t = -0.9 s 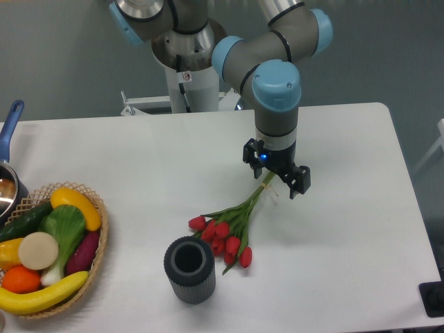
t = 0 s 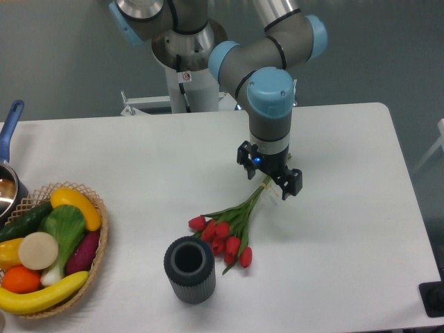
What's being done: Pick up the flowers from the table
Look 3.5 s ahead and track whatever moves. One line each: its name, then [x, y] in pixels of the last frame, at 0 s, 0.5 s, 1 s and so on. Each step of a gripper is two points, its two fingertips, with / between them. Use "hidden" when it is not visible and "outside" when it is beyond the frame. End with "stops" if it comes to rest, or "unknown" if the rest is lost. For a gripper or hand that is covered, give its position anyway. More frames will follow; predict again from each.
red tulip bouquet: [234, 219] [234, 219] [234, 219] [234, 219] [232, 217] [238, 218] [248, 221] [262, 226]
gripper: [284, 196]/[253, 178] [266, 198]/[238, 177] [262, 202]/[233, 183] [260, 209]/[232, 190] [253, 202]/[244, 196] [258, 198]/[255, 196] [271, 201]/[268, 199] [286, 202]/[283, 200]

